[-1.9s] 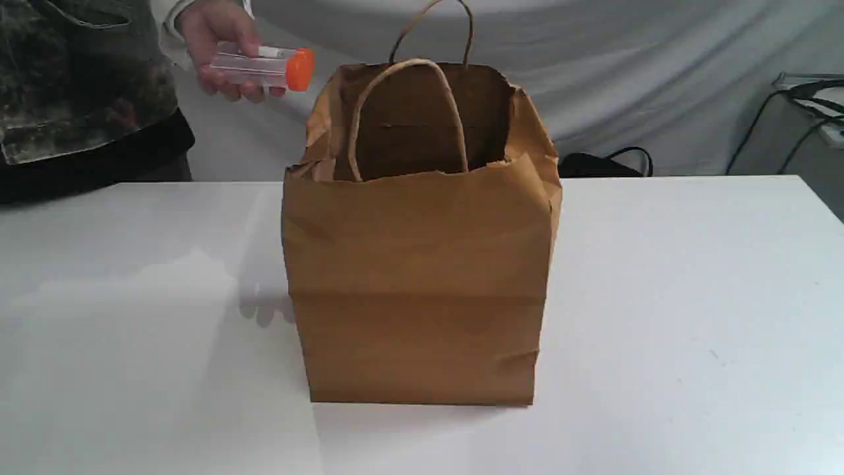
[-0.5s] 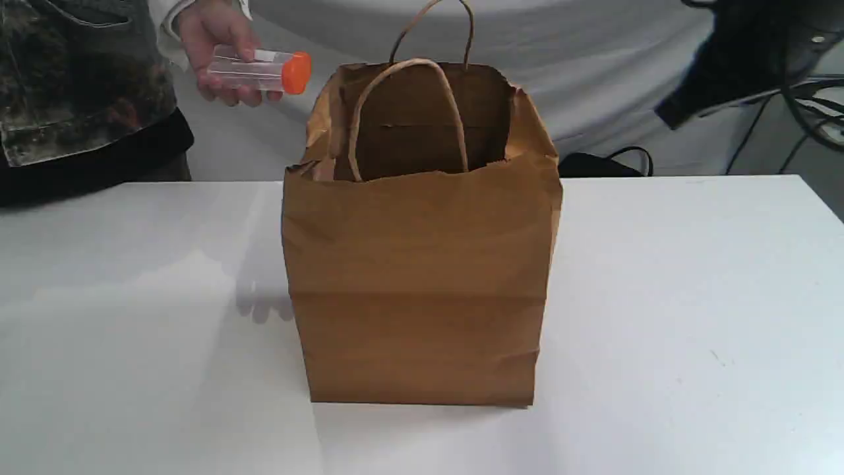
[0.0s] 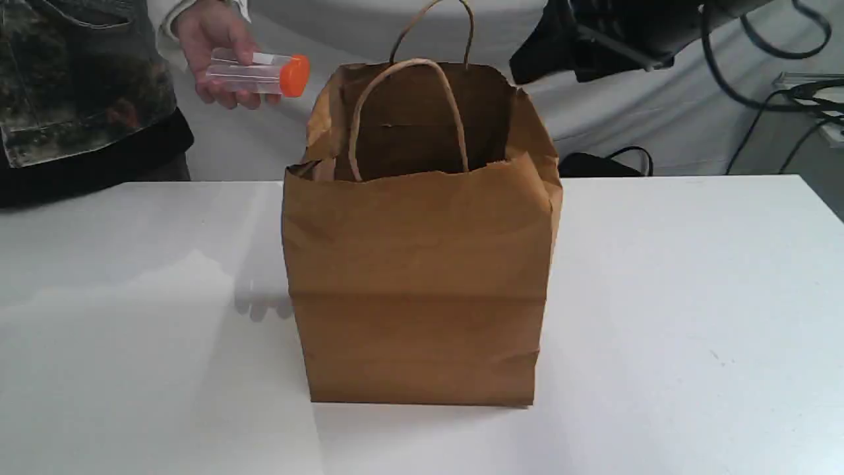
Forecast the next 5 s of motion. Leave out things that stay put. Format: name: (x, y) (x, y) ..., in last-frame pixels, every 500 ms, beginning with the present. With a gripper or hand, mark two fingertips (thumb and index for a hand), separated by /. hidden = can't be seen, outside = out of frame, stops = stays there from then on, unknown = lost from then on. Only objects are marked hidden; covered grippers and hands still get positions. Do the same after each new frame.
brown paper bag: (422, 235) (422, 235) (420, 240) (428, 251) (418, 250) (409, 245) (409, 245) (409, 244) (407, 236) (405, 235) (385, 230)
left gripper: outside outside outside outside outside outside outside outside (448, 168)/(380, 108) (423, 140)/(388, 110) (323, 129)/(314, 121)
right gripper: (512, 65)/(518, 83) (480, 140)/(491, 158) (492, 148)/(502, 160) (498, 147)/(506, 158) (488, 142)/(497, 153) (479, 139)/(488, 150) (479, 139)/(488, 150) (479, 138)/(488, 150) (482, 134)/(491, 147) (482, 133)/(491, 145) (468, 120)/(479, 132)

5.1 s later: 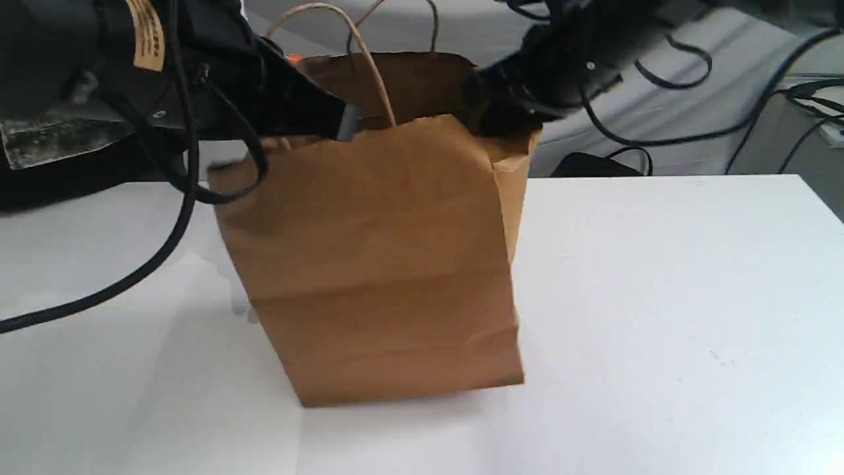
brown paper bag: (378, 227) (389, 251) (338, 205) (288, 219) (251, 251) (222, 256) (233, 250) (243, 245) (304, 239) (315, 240) (311, 247)
left gripper: (295, 132)/(287, 124) (285, 237)/(277, 230) (287, 34)/(277, 29) (183, 10)/(173, 7) (151, 30)/(143, 24) (102, 32)/(95, 27) (114, 33)/(106, 28) (125, 34)/(117, 29) (188, 66)/(185, 53) (228, 73)/(226, 59) (222, 53)/(220, 39)
right gripper: (464, 116)/(475, 128) (427, 116)/(438, 125) (443, 103)/(454, 113) (410, 111)/(421, 121) (377, 142)/(388, 152) (347, 142)/(358, 151) (356, 140)/(367, 150) (365, 138)/(376, 148) (368, 102)/(382, 116) (359, 98)/(376, 119) (371, 68)/(388, 93)
hand on the right: (247, 59)/(272, 100) (245, 59)/(269, 102) (241, 58)/(268, 100) (239, 59)/(266, 101) (239, 60)/(265, 101) (242, 64)/(262, 103) (231, 84)/(239, 118) (221, 105)/(216, 132) (208, 75)/(199, 100) (169, 26)/(161, 47) outside

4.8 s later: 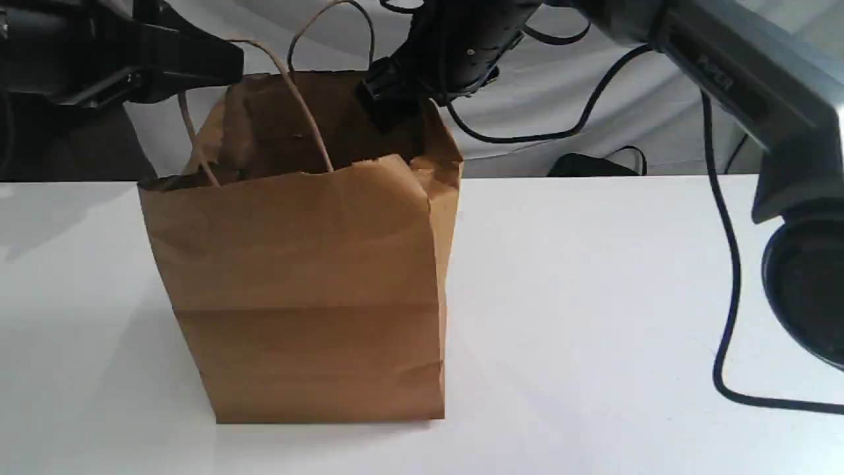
left gripper: (243, 69)/(241, 55) (191, 29)/(189, 14) outside outside outside outside outside outside outside outside outside
right gripper: (361, 98)/(381, 128) (386, 23)/(398, 40) outside outside outside outside outside outside outside outside outside
hand on the right: outside outside outside outside outside (129, 82)/(132, 96) (143, 83)/(147, 99) (166, 85)/(172, 103) (205, 82)/(214, 99) (246, 76)/(258, 93) (253, 78)/(266, 95)

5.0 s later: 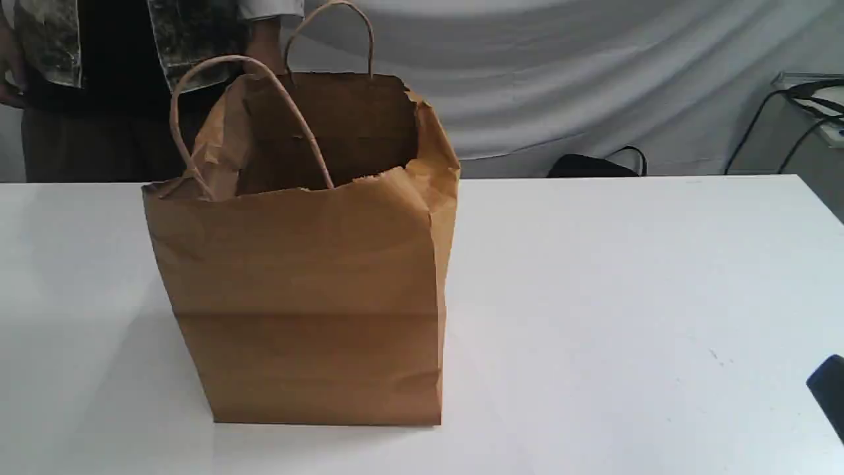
hand on the right: (253, 78)/(266, 95) (257, 79)/(269, 98) (256, 74)/(268, 92) (227, 79)/(239, 98) (213, 81)/(224, 99) (209, 79)/(218, 97) stops
hand on the left: (24, 87)/(22, 106) (24, 83)/(25, 103) (9, 96)/(9, 113) outside outside outside outside outside outside outside outside

